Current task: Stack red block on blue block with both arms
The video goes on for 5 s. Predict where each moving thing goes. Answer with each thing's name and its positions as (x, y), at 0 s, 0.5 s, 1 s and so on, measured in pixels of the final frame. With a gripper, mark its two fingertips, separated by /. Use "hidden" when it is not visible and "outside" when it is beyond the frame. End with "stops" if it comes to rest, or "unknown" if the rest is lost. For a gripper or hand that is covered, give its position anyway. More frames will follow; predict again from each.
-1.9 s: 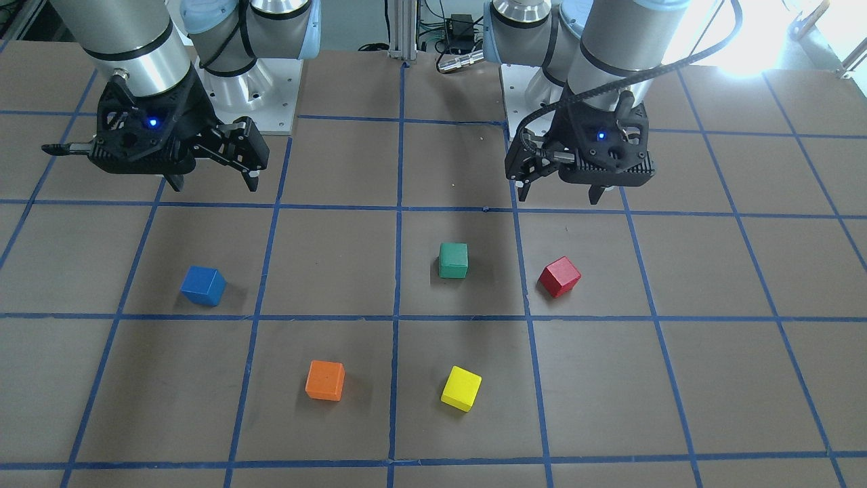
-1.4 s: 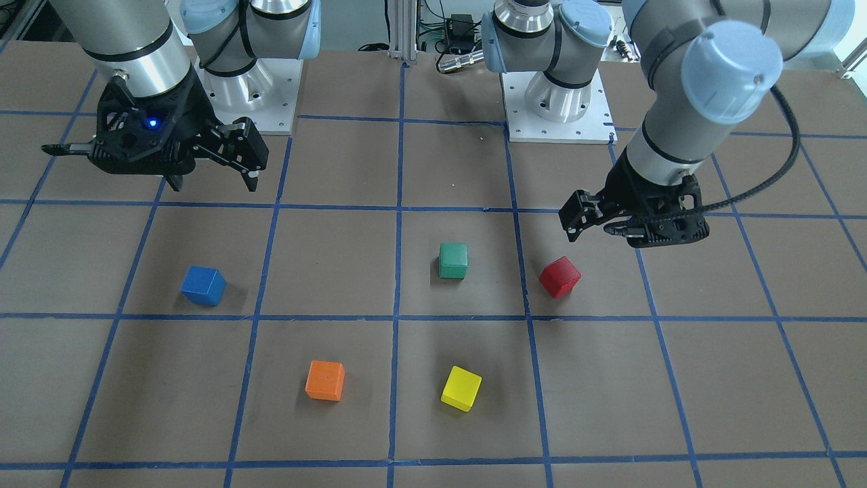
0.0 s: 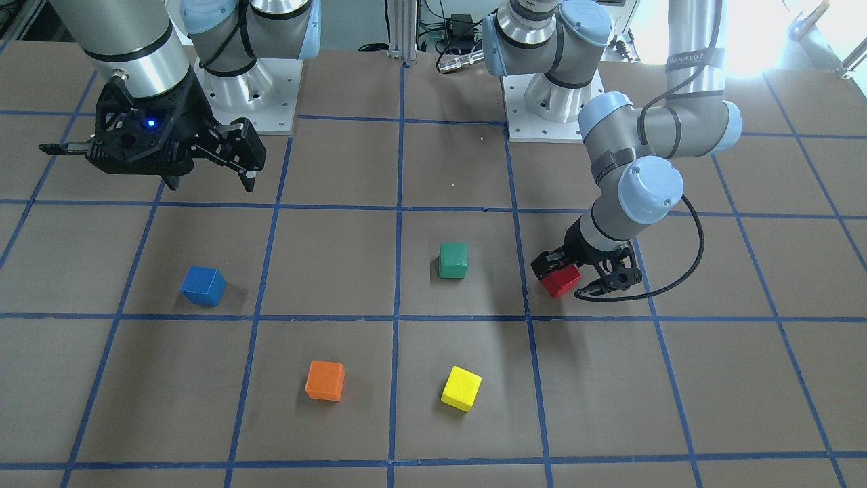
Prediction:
red block: (559, 277) (564, 285) (511, 285) (452, 284) (413, 285) (374, 286) stops
robot's left gripper: (576, 262)/(539, 274) (582, 276)/(557, 280) (532, 278)/(502, 277) (435, 272)/(404, 271) (395, 275)/(366, 276) (397, 277)/(353, 278) (439, 282)/(384, 282) (516, 276)/(459, 276) (550, 263)/(492, 260) (581, 248)/(522, 243) (585, 237)/(525, 233)
robot's right gripper: (250, 187)/(182, 186) (251, 188)/(182, 187) (251, 188)/(183, 187) (250, 187)/(182, 186) (250, 187)/(181, 186) (249, 187)/(180, 187) (263, 192)/(198, 190) (342, 233)/(284, 230) (400, 272)/(349, 268) (401, 277)/(353, 275) (401, 284)/(354, 283)

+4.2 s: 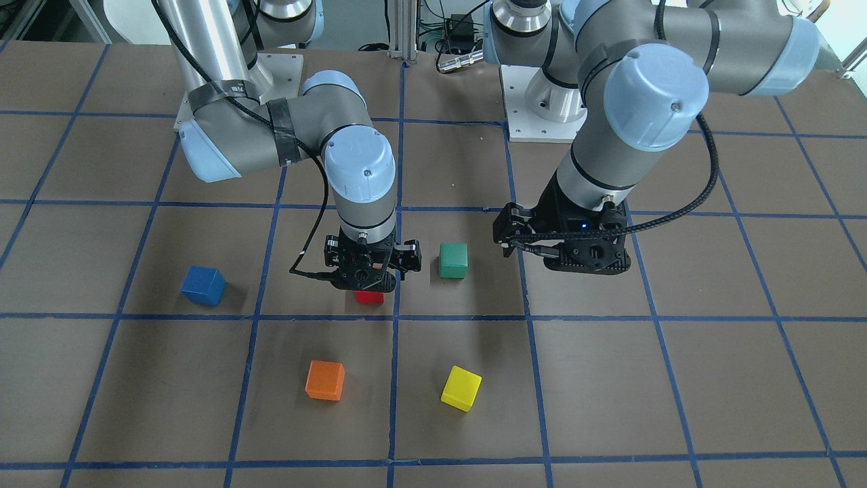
red block: (368, 286) (368, 286) (368, 286) (354, 284) (304, 278) (243, 276) (184, 274) stops
robot's left gripper: (566, 256)/(507, 252) (583, 245)/(525, 240) (588, 228)/(527, 223) (591, 216)/(529, 211) (590, 213)/(529, 208) stops
robot's right gripper: (401, 275)/(352, 272) (401, 279)/(354, 278) (400, 285)/(355, 283) (389, 286)/(359, 286) (327, 279)/(296, 277) (218, 278)/(186, 273) (208, 277)/(177, 271) stops

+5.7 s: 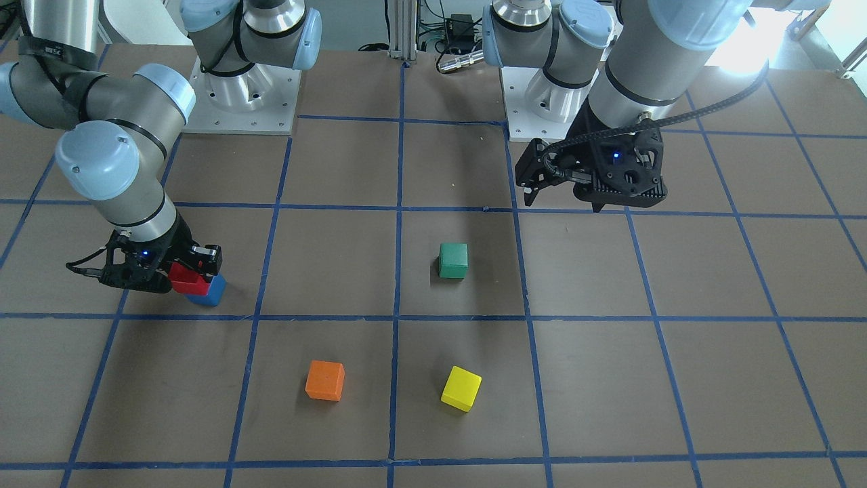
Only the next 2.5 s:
robot's right gripper: (210, 279)/(179, 275) (214, 279)/(172, 274) (207, 279)/(152, 272) (255, 227)/(192, 222) (256, 213)/(186, 209) (260, 210)/(187, 206)

